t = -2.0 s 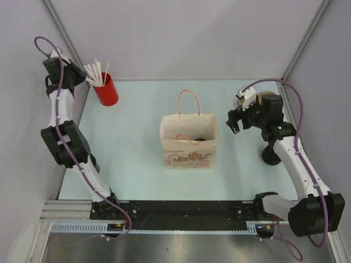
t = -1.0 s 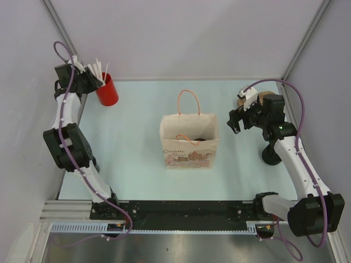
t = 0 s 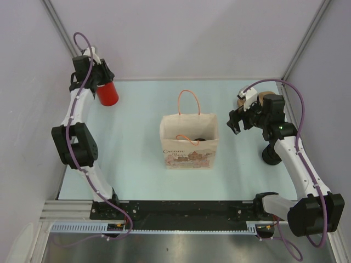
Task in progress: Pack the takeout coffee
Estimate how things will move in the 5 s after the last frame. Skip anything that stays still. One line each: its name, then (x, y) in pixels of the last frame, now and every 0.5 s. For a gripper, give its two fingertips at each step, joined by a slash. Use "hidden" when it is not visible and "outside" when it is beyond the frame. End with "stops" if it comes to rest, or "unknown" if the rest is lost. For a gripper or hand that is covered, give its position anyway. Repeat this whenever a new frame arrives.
white wrapped straw: (96, 82) (96, 82) (96, 82) (96, 82) hidden hidden hidden (99, 81) (99, 77) (100, 69) (107, 64)
robot's left gripper: (108, 76)/(113, 75) (100, 77)/(106, 75) (99, 76)/(105, 75) (99, 79)/(105, 77) (100, 81)/(106, 80) (100, 82)/(105, 81) (102, 80)/(103, 80) (102, 79)/(102, 79) (100, 74)/(100, 74) (95, 62)/(95, 62) (98, 59)/(98, 59)

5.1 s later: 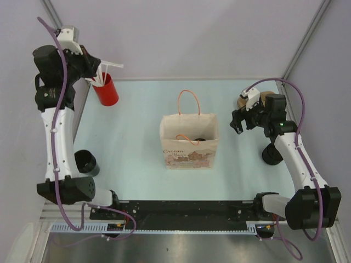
white wrapped straw: (109, 64) (135, 91) (144, 106) (154, 118) (165, 124) (176, 130) (178, 134) hidden hidden hidden hidden
robot's left gripper: (100, 60)/(100, 60) (118, 88)/(118, 88) (125, 108)/(125, 108) (134, 114)/(134, 114) (154, 118)/(154, 118) (165, 122)/(165, 122) (168, 127)/(168, 127) (168, 129)/(168, 130) (164, 124)/(170, 135) (144, 106)/(159, 123) (118, 98)/(136, 105)

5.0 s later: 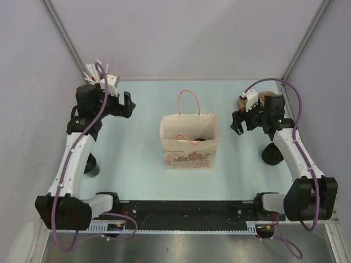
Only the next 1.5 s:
robot's left gripper: (116, 99)/(134, 104) (89, 97)/(107, 97) (71, 101)/(96, 102) (61, 93)/(92, 98)
robot's right gripper: (232, 126)/(246, 116) (242, 114)/(261, 109) (273, 91)/(303, 88) (282, 87)/(316, 83)

